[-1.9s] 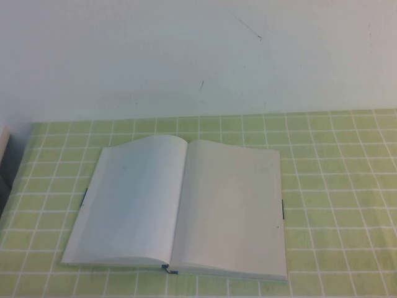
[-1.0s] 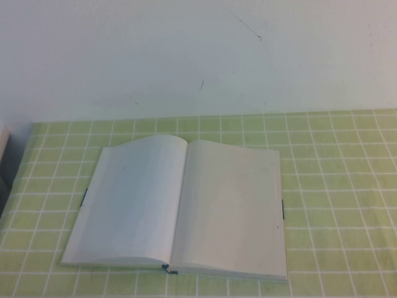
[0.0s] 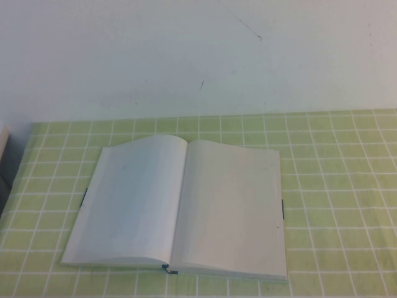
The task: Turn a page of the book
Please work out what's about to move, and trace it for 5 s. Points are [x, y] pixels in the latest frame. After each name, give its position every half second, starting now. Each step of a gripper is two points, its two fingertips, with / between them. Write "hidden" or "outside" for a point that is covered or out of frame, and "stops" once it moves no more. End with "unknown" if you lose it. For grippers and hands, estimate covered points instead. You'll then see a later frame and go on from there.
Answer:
robot's left gripper: outside outside outside outside outside outside [86, 202]/[86, 202] [165, 204]/[165, 204] [163, 217]/[163, 217] [169, 220]/[169, 220] [169, 221]/[169, 221]
robot's right gripper: outside outside outside outside outside outside [364, 209]/[364, 209] [301, 207]/[308, 204] [283, 229]/[298, 228] [271, 222]/[287, 226] [267, 212]/[282, 217]

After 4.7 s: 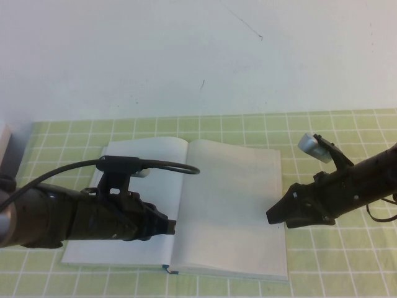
white book page: [231, 209] [228, 208] [225, 207] [223, 206] [220, 203] [218, 200] [214, 199] [211, 198] [207, 196] [202, 193] [200, 192]
robot's left gripper: [169, 221]/[169, 221] [169, 221]/[169, 221] [169, 221]/[169, 221] [170, 221]/[170, 221] [172, 221]/[172, 221] [172, 220]/[172, 220] [172, 219]/[172, 219] [175, 219]/[175, 219] [178, 193]/[178, 193] [248, 245]/[248, 245] [247, 250]/[247, 250]
robot's right gripper: [270, 219]/[286, 223] [262, 201]/[276, 206] [270, 218]/[284, 221] [254, 215]/[268, 219] [243, 200]/[256, 204] [227, 207]/[241, 209] [233, 210]/[248, 211] [220, 188]/[234, 192] [208, 187]/[221, 190] [203, 183]/[216, 186] [202, 182]/[215, 185]

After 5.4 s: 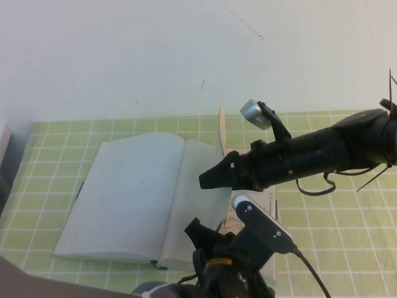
open hardcover book: [172, 205] [172, 203] [172, 203] [172, 203] [178, 208] [193, 221] stops
white book page: [200, 192] [196, 184] [211, 177] [202, 170] [182, 181] [152, 214] [146, 222] stops
robot's left gripper: [240, 242]/[240, 242] [217, 234]/[217, 234] [206, 228]/[206, 228] [199, 223]/[199, 223] [182, 208]/[182, 208] [167, 209]/[167, 209] [172, 216]/[172, 216] [171, 217]/[171, 217] [156, 197]/[156, 197] [175, 206]/[175, 206] [170, 215]/[170, 215]
robot's right gripper: [202, 182]/[215, 184] [199, 172]/[212, 172] [250, 153]/[257, 146] [250, 214]/[250, 214] [241, 232]/[241, 232] [280, 230]/[280, 229] [302, 213]/[302, 213] [303, 226]/[303, 226] [309, 231]/[309, 231] [306, 205]/[306, 205] [304, 232]/[304, 232]

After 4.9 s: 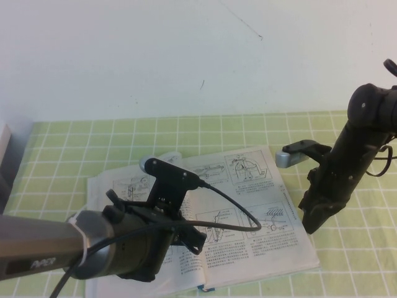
open hardcover book: [196, 223] [186, 223] [180, 222] stops
white book page: [146, 223] [141, 219] [138, 217] stops
robot's left gripper: [170, 216]/[170, 216] [166, 214]/[166, 214] [184, 170]/[184, 170] [244, 221]/[244, 221] [162, 201]/[162, 201] [125, 219]/[125, 219] [111, 254]/[111, 254] [111, 252]/[111, 252] [41, 243]/[42, 243] outside outside
robot's right gripper: [305, 231]/[305, 230] [294, 240]/[294, 240] [315, 200]/[315, 200] outside outside outside outside outside stops

